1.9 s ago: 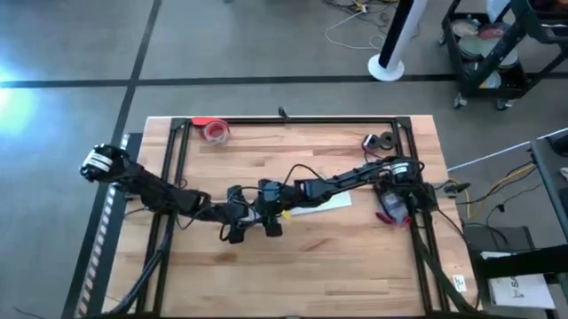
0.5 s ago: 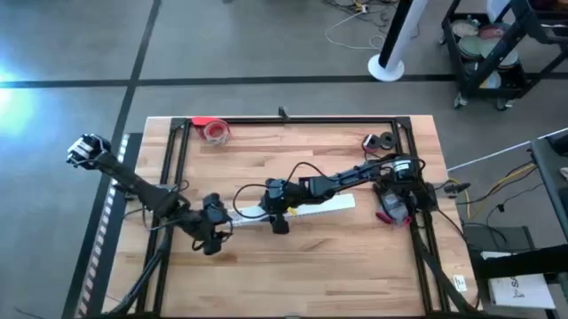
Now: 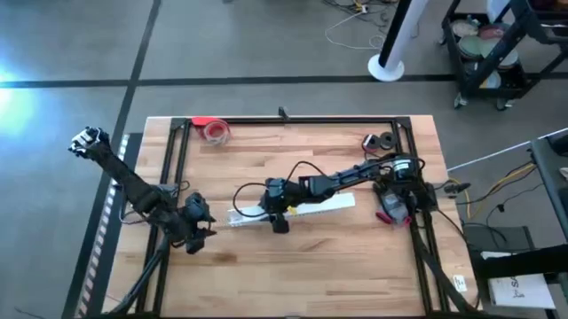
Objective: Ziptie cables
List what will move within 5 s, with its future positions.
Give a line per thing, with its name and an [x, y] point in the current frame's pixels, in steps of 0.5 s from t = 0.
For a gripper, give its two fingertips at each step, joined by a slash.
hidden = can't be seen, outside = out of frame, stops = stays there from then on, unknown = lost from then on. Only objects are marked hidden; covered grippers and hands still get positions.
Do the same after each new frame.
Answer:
left gripper: [216, 221]/[217, 233] [222, 214]/[225, 230] [229, 208]/[233, 227] [230, 210]/[236, 228] [232, 212]/[239, 229] stops
right gripper: [258, 205]/[260, 221] [258, 205]/[260, 221] [258, 205]/[260, 221] [258, 205]/[261, 221] [258, 205]/[262, 221] [257, 205]/[260, 221] [255, 206]/[258, 221] [253, 207]/[256, 222] [250, 208]/[254, 224] stops

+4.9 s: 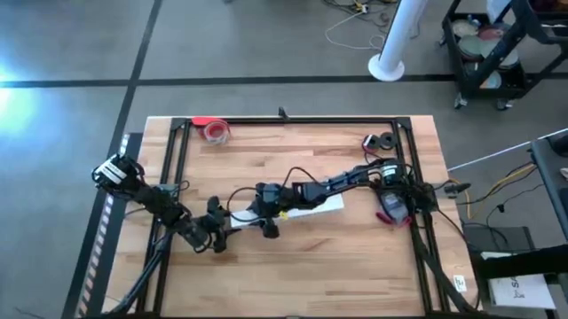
left gripper: [233, 214]/[241, 229] [233, 213]/[242, 229] [234, 213]/[243, 229] [234, 213]/[243, 229] [234, 213]/[242, 230] [234, 214]/[243, 231] [235, 210]/[243, 228] [239, 193]/[245, 209] [243, 177]/[247, 191] [242, 166]/[244, 178] [232, 166]/[233, 174]
right gripper: [246, 209]/[249, 225] [248, 208]/[251, 224] [248, 208]/[251, 224] [248, 208]/[251, 224] [248, 208]/[251, 224] [249, 208]/[252, 225] [255, 199]/[257, 220] [269, 182]/[270, 205] [283, 165]/[283, 191] [301, 158]/[300, 181] [323, 164]/[323, 178]

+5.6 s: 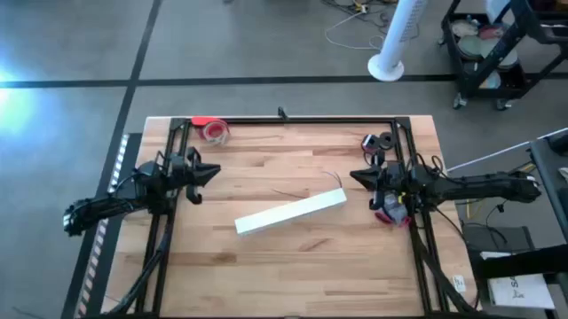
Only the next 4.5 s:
left gripper: [221, 166]/[221, 168] [219, 180]/[219, 181] [221, 186]/[221, 188] [223, 186]/[222, 189] [227, 187]/[226, 191] [228, 188]/[228, 193] [223, 189]/[222, 193] [225, 191]/[224, 193] [226, 188]/[226, 191] [227, 186]/[227, 189]

